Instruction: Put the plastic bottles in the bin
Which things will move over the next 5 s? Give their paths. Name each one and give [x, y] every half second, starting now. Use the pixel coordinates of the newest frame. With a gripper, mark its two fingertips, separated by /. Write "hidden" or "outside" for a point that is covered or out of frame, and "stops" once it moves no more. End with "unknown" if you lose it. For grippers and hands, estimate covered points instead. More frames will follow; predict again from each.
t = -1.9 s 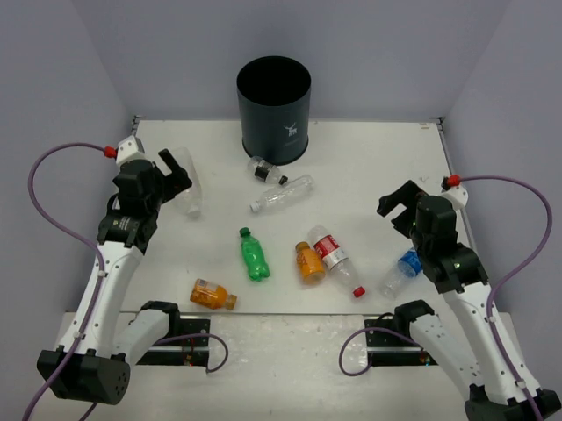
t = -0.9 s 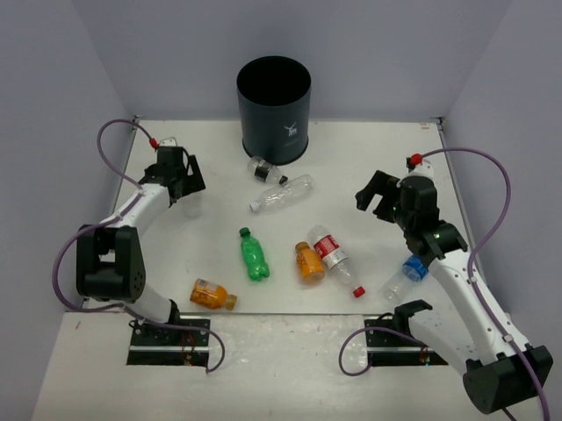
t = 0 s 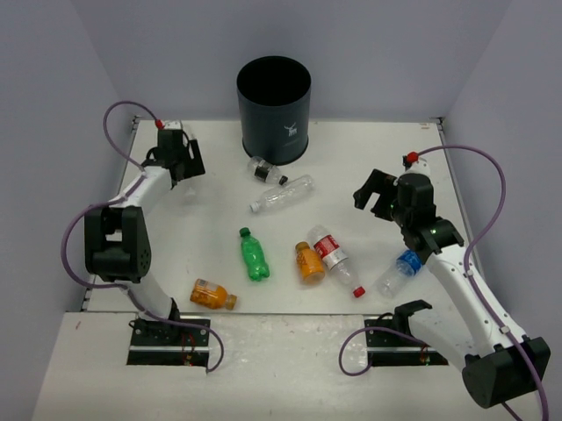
clear bottle with fruit label: [184, 160] [230, 48] [271, 50] [285, 90] [273, 98] stops
red-label bottle: [335, 260] [335, 260] [335, 260] [335, 260] [335, 260] [335, 260] [338, 259] [324, 180] [308, 101] [279, 19] [282, 34]
robot's left gripper: [176, 173]/[199, 168] [226, 47]/[253, 48] [264, 55]/[287, 55] [271, 49]/[301, 52] [238, 73]/[272, 75] [201, 195]/[231, 190] [199, 200]/[229, 193] stops
robot's right gripper: [356, 193]/[384, 203] [354, 197]/[382, 204] [354, 197]/[383, 203] [353, 197]/[382, 203] [341, 217]/[368, 220] [328, 262]/[355, 266] [332, 266]/[346, 268] [328, 226]/[340, 226] [294, 90]/[307, 89] [270, 34]/[283, 31] [271, 50]/[290, 47]

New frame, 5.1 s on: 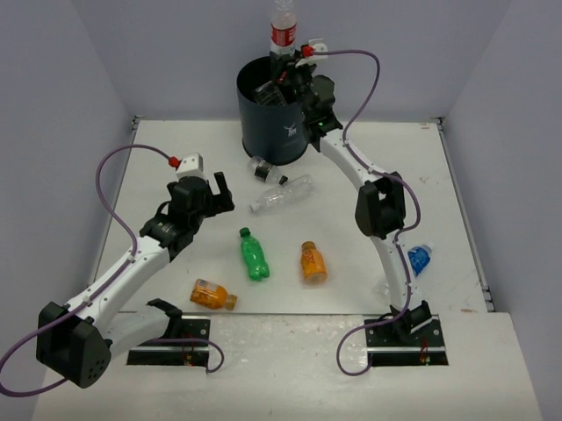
red-label bottle: [283, 37] [264, 98] [262, 99] [259, 99] stops
orange bottle: [212, 295] [212, 295] [212, 295] [212, 295] [212, 295] [212, 295] [217, 293] [228, 265] [236, 202] [248, 97] [263, 66]
robot's left gripper: [199, 199]/[229, 193] [198, 202]/[229, 195] [197, 222]/[227, 211] [203, 259]/[232, 246] [202, 281]/[235, 270] [195, 303]/[227, 289] [199, 302]/[229, 289] [216, 286]/[234, 277] [212, 239]/[231, 228] [228, 75]/[250, 66] [251, 48]/[272, 45]
robot's right gripper: [271, 53]/[290, 50] [267, 50]/[298, 43] [285, 75]/[317, 70] [320, 130]/[351, 133] [325, 141]/[356, 145] [329, 152]/[360, 157] [330, 153]/[361, 158] [335, 159]/[366, 164] [343, 167]/[373, 173] [347, 177]/[376, 184] [343, 199]/[372, 205]

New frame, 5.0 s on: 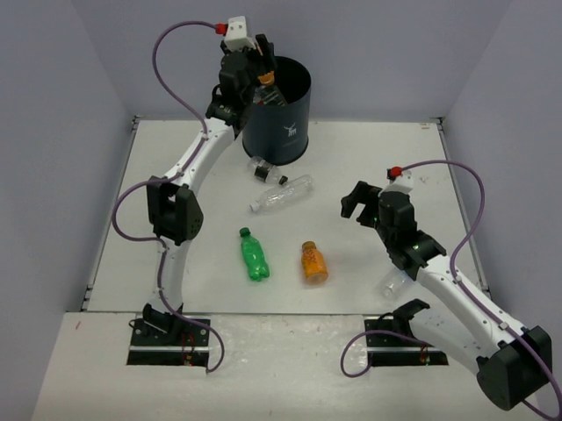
orange bottle: [314, 262] [314, 262] [314, 262] [314, 262] [316, 261] [312, 238] [287, 140] [282, 61] [278, 78] [283, 103] [283, 103]
robot's left gripper: [250, 47]/[271, 44] [250, 52]/[281, 50] [218, 75]/[253, 75] [197, 188]/[227, 183] [201, 218]/[230, 212] [203, 219]/[231, 214] [205, 220]/[233, 214] [207, 223]/[235, 217] [210, 224]/[237, 218] [216, 230]/[242, 225] [235, 249]/[261, 247]
robot's right gripper: [343, 199]/[372, 206] [340, 200]/[368, 206] [325, 218]/[352, 219] [306, 249]/[332, 246] [303, 264]/[329, 261] [308, 258]/[324, 255] [277, 143]/[296, 137] [271, 65]/[290, 62] [260, 72]/[289, 65] [280, 70]/[313, 61] [336, 163]/[368, 166]

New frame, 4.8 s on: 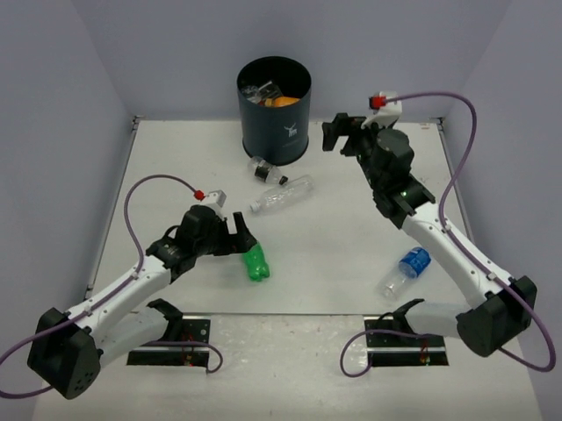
green bottle: [254, 255] [250, 256] [249, 242] [250, 159] [253, 70] [267, 91] [262, 93] stops
blue-label bottle: [407, 271] [407, 271] [407, 271] [407, 271] [407, 271] [407, 271] [407, 271] [407, 271] [403, 268] [400, 251] [383, 180]
robot's left gripper: [229, 243]/[255, 241] [236, 258]/[263, 255] [243, 257]/[260, 255] [248, 169]/[268, 168] [249, 51]/[269, 50] [258, 62]/[288, 61] [255, 50]/[286, 51] [216, 125]/[248, 124] [194, 158]/[226, 154] [190, 164]/[222, 159] [187, 172]/[218, 163]
robot's right gripper: [324, 124]/[358, 123] [350, 184]/[382, 190] [354, 187]/[386, 194] [360, 191]/[391, 201] [364, 197]/[393, 208] [368, 205]/[397, 218] [382, 216]/[410, 233] [403, 226]/[426, 250] [395, 245]/[416, 270] [394, 250]/[405, 262] [393, 176]/[405, 183]

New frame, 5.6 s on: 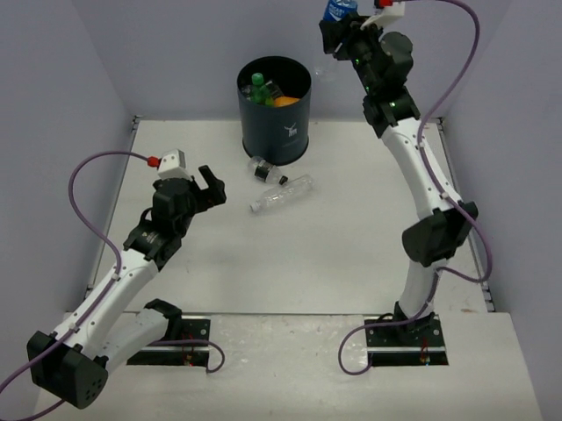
blue-label bottle: [335, 31] [293, 47] [289, 61] stops
clear bottle with white cap: [283, 194] [283, 194] [283, 194] [283, 194] [283, 194] [283, 194] [283, 194] [281, 189] [282, 183] [283, 94] [277, 46]
robot's left gripper: [192, 191]/[222, 182] [197, 192]/[227, 185] [201, 193]/[230, 186] [201, 196]/[230, 189] [201, 198]/[230, 190] [195, 202]/[224, 194] stops
robot's right gripper: [322, 23]/[338, 22] [276, 47]/[290, 44] [268, 53]/[297, 46] [274, 28]/[308, 16] [267, 73]/[295, 60] [286, 176]/[292, 144] [284, 211]/[285, 183] [285, 200]/[287, 177] [289, 195]/[291, 178] [282, 108]/[295, 89] [268, 47]/[286, 37]

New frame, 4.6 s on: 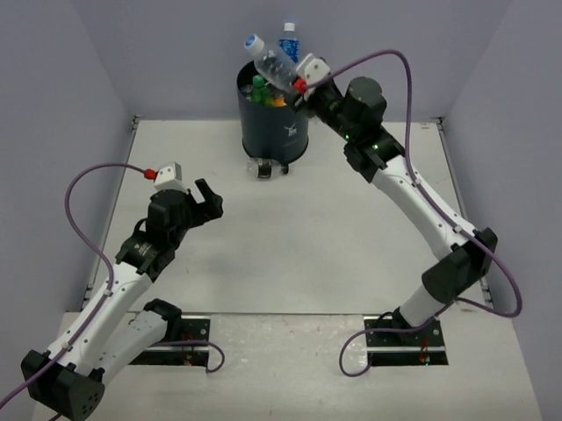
green bottle: [261, 95] [261, 95] [263, 96] [271, 108] stops
blue-label bottle: [287, 63] [287, 64] [279, 71] [275, 88] stops
clear bottle with white cap: [283, 72] [277, 43] [281, 66] [282, 78] stops
small black-label bottle: [267, 168] [267, 168] [267, 169] [267, 174] [267, 174] [267, 174] [267, 174] [266, 173] [264, 171] [247, 165] [232, 160]
robot's left gripper: [190, 206]/[220, 198] [193, 204]/[222, 196] [193, 204]/[222, 195] [196, 203]/[225, 195] [203, 201]/[231, 193] [229, 197]/[254, 184] [254, 188]/[275, 171] [255, 189]/[272, 168] [254, 185]/[268, 164] [247, 184]/[254, 173] [216, 161]/[225, 150]
robot's right gripper: [281, 87]/[297, 68] [268, 57]/[285, 48] [278, 81]/[293, 74] [273, 94]/[298, 80] [281, 62]/[311, 46] [332, 120]/[367, 113] [346, 165]/[378, 166] [354, 177]/[385, 179] [354, 180]/[386, 182] stops

